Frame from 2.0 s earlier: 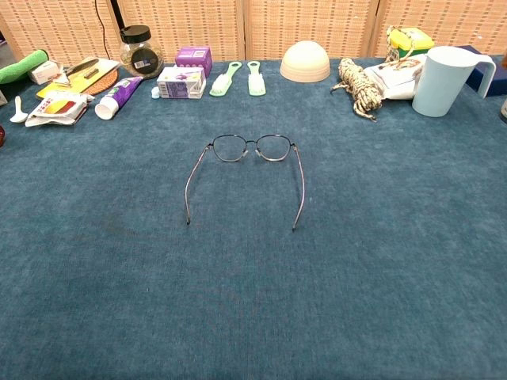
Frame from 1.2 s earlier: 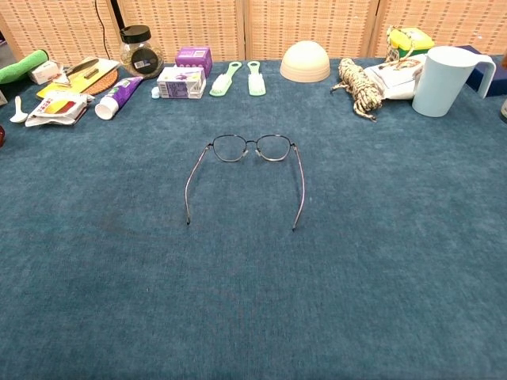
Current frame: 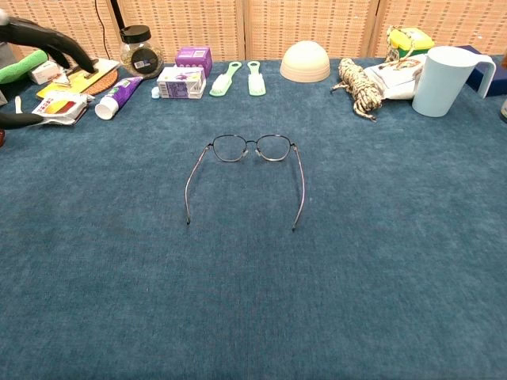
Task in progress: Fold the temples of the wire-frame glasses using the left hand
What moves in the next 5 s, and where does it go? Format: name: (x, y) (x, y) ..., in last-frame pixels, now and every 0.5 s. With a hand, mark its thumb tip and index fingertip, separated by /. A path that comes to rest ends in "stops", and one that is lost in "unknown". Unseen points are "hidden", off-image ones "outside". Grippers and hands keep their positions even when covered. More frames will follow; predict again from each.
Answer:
wire-frame glasses: (248, 166) (248, 166) (248, 166) (248, 166) (257, 158) (257, 166) (248, 175) (235, 183) (235, 184) (237, 183) (234, 186)
left robot hand: (42, 119)/(93, 71) (126, 131)/(165, 94) (177, 143)/(207, 112) (201, 160)/(224, 131) (219, 160)/(238, 131) (221, 164)/(241, 137) (204, 177)/(227, 148) (158, 196)/(189, 166) (154, 185)/(191, 132) (187, 195)/(222, 146) (200, 202)/(221, 168)

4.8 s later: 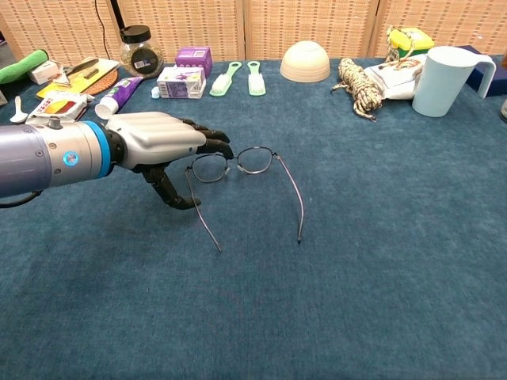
wire-frame glasses: (239, 182) (227, 191) (217, 196) (204, 188) (196, 180) stops
left robot hand: (200, 202)/(231, 158) (200, 203)/(207, 182) (191, 205)/(184, 194) (184, 197)/(186, 181) (187, 190)/(190, 174) (174, 166)/(186, 142) (157, 163)/(183, 131) (154, 186)/(183, 152) (168, 192)/(195, 163) (181, 197)/(205, 172) (189, 202)/(209, 181)

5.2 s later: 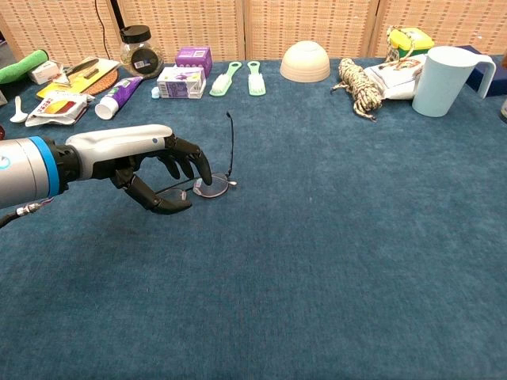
wire-frame glasses: (196, 184) (196, 184) (196, 184) (196, 184) (196, 184) (199, 192) (199, 195) (198, 195) (196, 203) stops
left robot hand: (191, 203)/(209, 184) (185, 177)/(204, 155) (173, 157)/(204, 109) (177, 151)/(218, 103) (206, 157)/(249, 127) (225, 190)/(274, 165) (217, 210)/(269, 185) (209, 215)/(263, 189) (201, 239)/(257, 214) (184, 232)/(239, 199) (144, 220)/(192, 168)

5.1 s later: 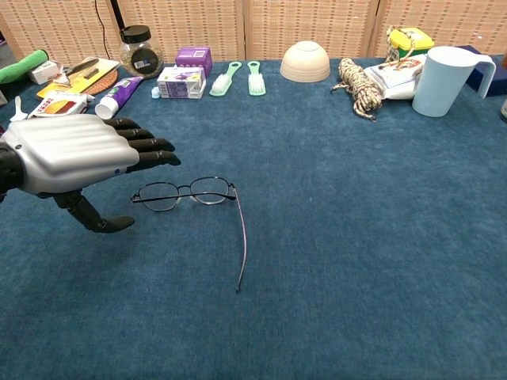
wire-frame glasses: (195, 207) (195, 207) (195, 207) (195, 207) (195, 207) (194, 205) (192, 202) (192, 192) (189, 192) (181, 189) (181, 189)
left robot hand: (133, 220)/(179, 163) (125, 212)/(165, 159) (144, 215)/(184, 161) (146, 218)/(179, 185) (151, 205)/(169, 192) (160, 197)/(168, 189) (172, 177)/(178, 171) (193, 159)/(204, 151) (183, 156)/(226, 119) (157, 173)/(208, 123) (162, 194)/(210, 130)

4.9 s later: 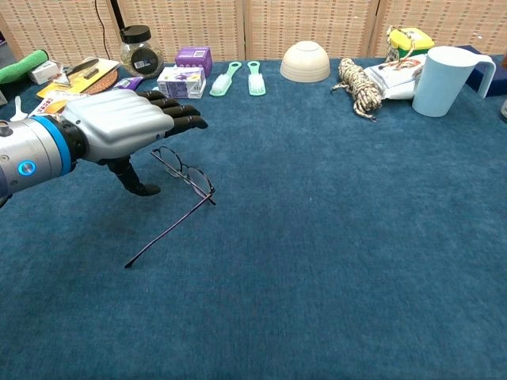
wire-frame glasses: (181, 189) (181, 189) (179, 188) (173, 181) (166, 175) (159, 179) (144, 195) (133, 204) (134, 206) (156, 205) (162, 205)
left robot hand: (159, 189)/(207, 127) (174, 215)/(225, 142) (182, 231)/(229, 158) (170, 220)/(214, 152) (160, 212)/(199, 153) (155, 211)/(180, 166) (158, 216)/(165, 189) (160, 223)/(157, 202) (164, 224)/(155, 204) (178, 202)/(196, 162) (193, 202)/(223, 134)

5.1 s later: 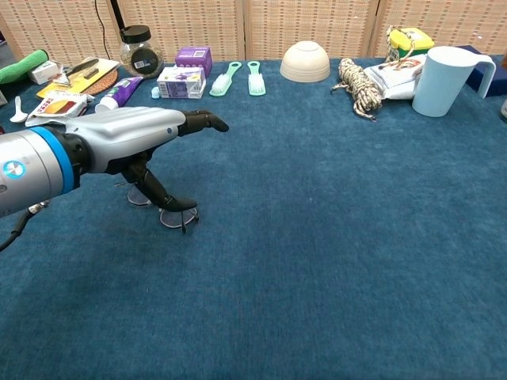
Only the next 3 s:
left robot hand: (196, 203)/(227, 130) (197, 198)/(220, 134) (171, 205)/(195, 155) (165, 212)/(187, 169) (150, 188)/(172, 146) (55, 145)/(81, 96) outside

